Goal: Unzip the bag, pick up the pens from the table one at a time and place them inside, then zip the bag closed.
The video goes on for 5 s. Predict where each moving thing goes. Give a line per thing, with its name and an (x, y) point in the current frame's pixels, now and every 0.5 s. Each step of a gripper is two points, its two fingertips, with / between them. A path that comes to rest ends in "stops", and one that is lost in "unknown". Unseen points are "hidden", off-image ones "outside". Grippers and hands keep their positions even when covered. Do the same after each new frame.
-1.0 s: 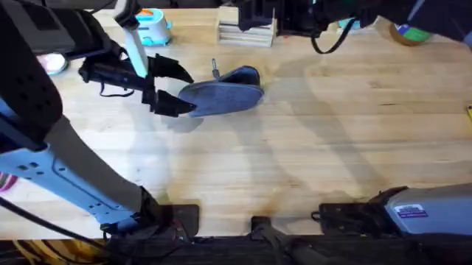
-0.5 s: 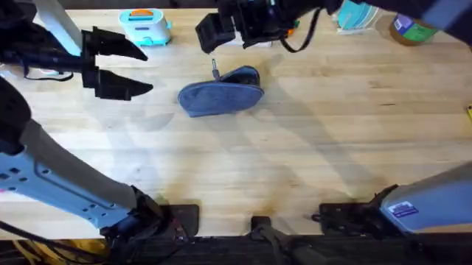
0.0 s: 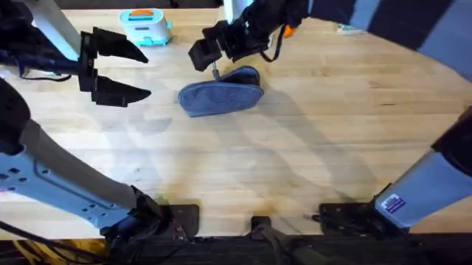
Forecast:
robot's left gripper: (147, 58)/(150, 87) (147, 58)/(150, 87) (147, 58)/(150, 87) (147, 58)/(150, 87) (156, 60)/(157, 89) (190, 85)/(187, 111) (201, 86)/(202, 110) (203, 96)/(203, 97) stops
robot's right gripper: (202, 65)/(232, 57) (198, 81)/(222, 73) (204, 80)/(212, 77) (209, 78)/(209, 78) (213, 75)/(213, 75) (213, 75)/(213, 75) (211, 73)/(211, 73) (211, 73)/(211, 73) (225, 69)/(225, 69) (275, 46)/(275, 46) (278, 55)/(278, 55)

